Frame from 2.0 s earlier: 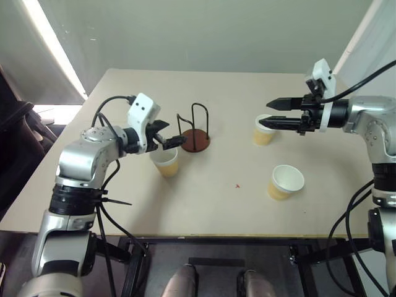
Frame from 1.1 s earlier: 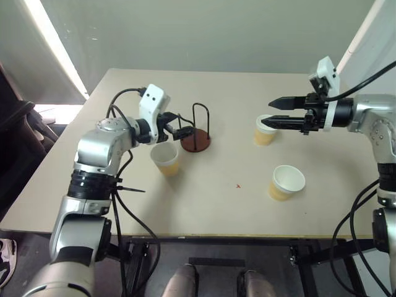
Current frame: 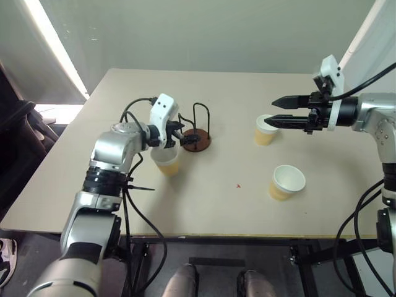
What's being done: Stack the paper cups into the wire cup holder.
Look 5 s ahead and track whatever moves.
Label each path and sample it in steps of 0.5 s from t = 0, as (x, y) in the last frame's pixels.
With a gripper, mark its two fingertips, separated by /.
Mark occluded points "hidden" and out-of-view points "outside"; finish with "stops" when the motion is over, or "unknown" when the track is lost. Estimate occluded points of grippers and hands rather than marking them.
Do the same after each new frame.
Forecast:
wire cup holder with wooden base: (195, 130) (195, 130) (195, 130) (202, 136) (218, 147) (237, 166) (238, 176) (237, 174) stops
left gripper: (185, 126)/(201, 138) (194, 125)/(209, 137) (196, 126)/(211, 137) (209, 134)/(210, 137) (222, 145)/(222, 148) (239, 166)/(238, 169) (239, 175)/(238, 179) (233, 170)/(227, 195) (217, 170)/(208, 196) (203, 151)/(200, 178) (193, 132)/(196, 160)
right gripper: (272, 103)/(264, 121) (272, 105)/(264, 122) (265, 115)/(260, 134) (267, 118)/(262, 136) (281, 122)/(276, 140) (306, 127)/(301, 148) (309, 134)/(305, 156) (303, 132)/(300, 155) (280, 123)/(277, 146) (273, 120)/(272, 142) (272, 123)/(274, 143)

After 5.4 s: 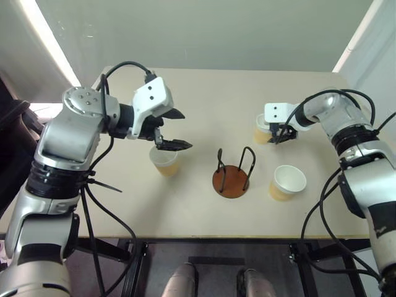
yellow and white paper cup: (267, 129) (260, 128) (251, 126) (244, 137) (238, 152) (231, 167) stops
yellow and white paper cup: (164, 160) (164, 160) (164, 160) (164, 160) (164, 160) (164, 160) (163, 160) (162, 160) (163, 154) (190, 121) (225, 113)
left gripper: (185, 118)/(193, 145) (186, 120)/(193, 148) (186, 123)/(192, 151) (185, 126)/(190, 154) (182, 126)/(187, 154) (179, 126)/(184, 155) (171, 137)/(174, 163) (165, 148)/(168, 172) (168, 157)/(170, 166) (193, 129)/(195, 136) (225, 120)/(228, 129)
right gripper: (270, 126)/(275, 144) (264, 128)/(267, 142) (259, 129)/(259, 139) (252, 134)/(251, 144) (241, 129)/(244, 146) (230, 123)/(236, 148) (230, 117)/(236, 142) (229, 114)/(234, 140) (230, 114)/(236, 139) (243, 120)/(245, 144) (267, 118)/(265, 140)

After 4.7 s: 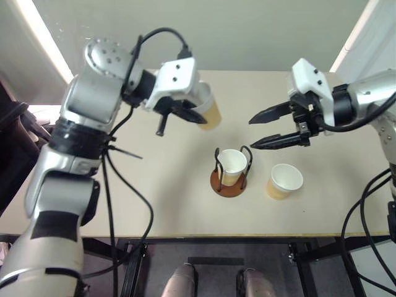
yellow and white paper cup: (204, 106) (229, 122) (236, 138) (238, 143) (238, 147) (238, 166) (238, 166) (238, 166) (237, 166) (235, 166) (233, 166)
yellow and white paper cup: (286, 182) (286, 182) (287, 182) (290, 183) (290, 183) (290, 183) (290, 183) (290, 183) (289, 182) (286, 175) (277, 141)
left gripper: (204, 114)/(207, 123) (228, 128)/(231, 138) (235, 143)/(237, 153) (237, 147)/(239, 158) (238, 150)/(239, 161) (247, 145)/(231, 173) (229, 133)/(218, 162) (207, 117)/(201, 148) (189, 110)/(188, 143) (178, 115)/(180, 147) (173, 118)/(177, 149)
right gripper: (249, 123)/(249, 146) (271, 118)/(269, 140) (279, 117)/(275, 139) (280, 117)/(276, 139) (281, 117)/(277, 139) (285, 121)/(282, 143) (288, 140)/(287, 162) (288, 163)/(290, 185) (286, 178)/(290, 198) (284, 177)/(285, 188) (282, 146)/(277, 155)

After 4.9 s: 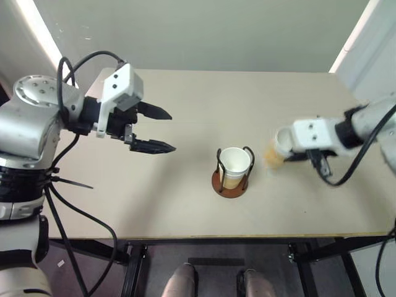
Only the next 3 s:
yellow and white paper cup: (283, 147) (251, 114) (246, 133) (240, 149) (234, 161) (232, 163) (231, 162)
left gripper: (173, 118)/(176, 149) (174, 119)/(178, 148) (173, 119)/(177, 149) (173, 120)/(177, 149) (173, 120)/(178, 150) (163, 118)/(173, 142) (148, 112)/(166, 129)
right gripper: (288, 152)/(283, 161) (259, 121)/(254, 132) (253, 140)/(250, 150) (244, 147)/(244, 160) (222, 114)/(228, 144) (250, 90)/(246, 116) (295, 86)/(282, 100)

